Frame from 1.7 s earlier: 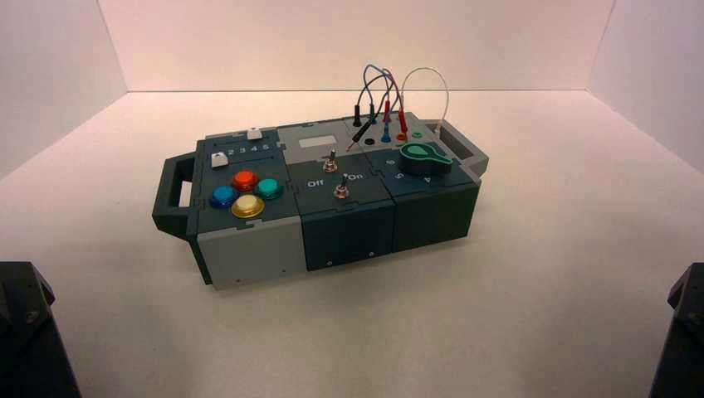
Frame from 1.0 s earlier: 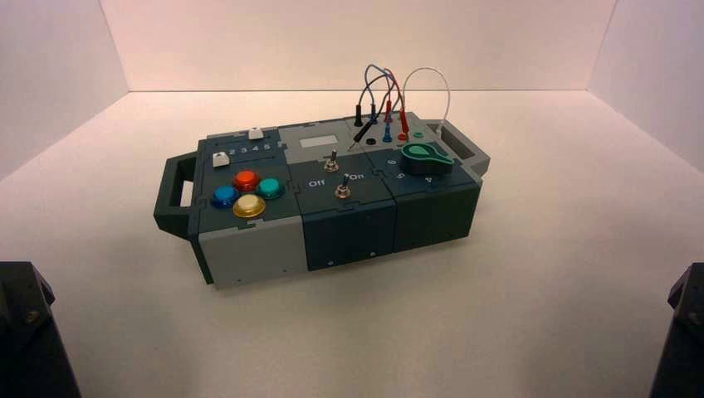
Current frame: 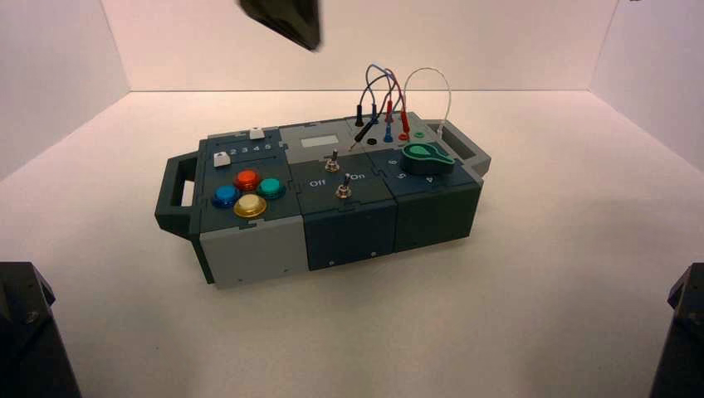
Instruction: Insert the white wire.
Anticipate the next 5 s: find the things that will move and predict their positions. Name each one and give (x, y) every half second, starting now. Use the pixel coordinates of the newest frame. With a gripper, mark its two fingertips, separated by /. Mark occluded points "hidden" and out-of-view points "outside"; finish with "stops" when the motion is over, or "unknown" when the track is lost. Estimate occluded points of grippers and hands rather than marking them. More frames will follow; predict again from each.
robot's left gripper: (323, 47)/(324, 47) (373, 68)/(373, 68) (375, 71)/(375, 71) (373, 81)/(374, 81) (375, 80)/(375, 80) (372, 78)/(373, 78) (372, 77)/(373, 77) (372, 77)/(372, 77) (371, 71)/(371, 71) (367, 73)/(368, 73) (366, 74)/(366, 74)
robot's right gripper: outside (611, 28)/(611, 28) (541, 43)/(576, 45) (506, 46)/(564, 49) (459, 72)/(512, 73) (443, 97)/(493, 98) (429, 111)/(478, 112) (418, 118)/(466, 119) (419, 123)/(460, 124) (438, 130)/(443, 130) (436, 123)/(441, 123)

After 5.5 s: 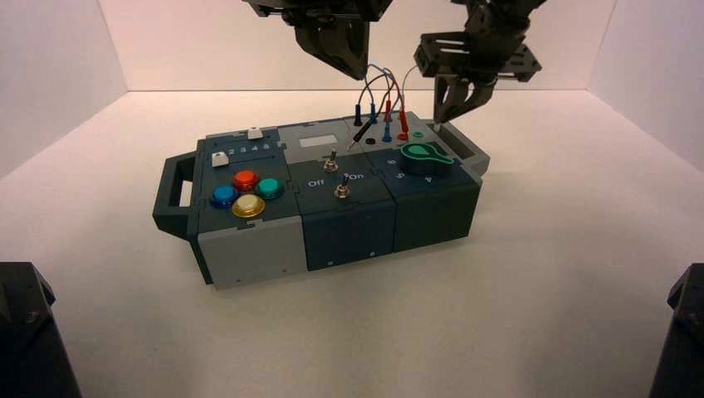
robot's left gripper: (365, 75)/(365, 75) (363, 78)/(364, 78) (353, 84)/(353, 84) (349, 81)/(350, 81) stops
robot's right gripper: (440, 115)/(445, 115) (443, 99)/(448, 99) (443, 94)/(448, 94) (434, 97)/(439, 97) (427, 102)/(433, 102) (429, 106)/(435, 106) (427, 104)/(432, 105) (425, 105)/(431, 106) (423, 109)/(429, 109) (422, 112)/(427, 112) (417, 120)/(422, 120)

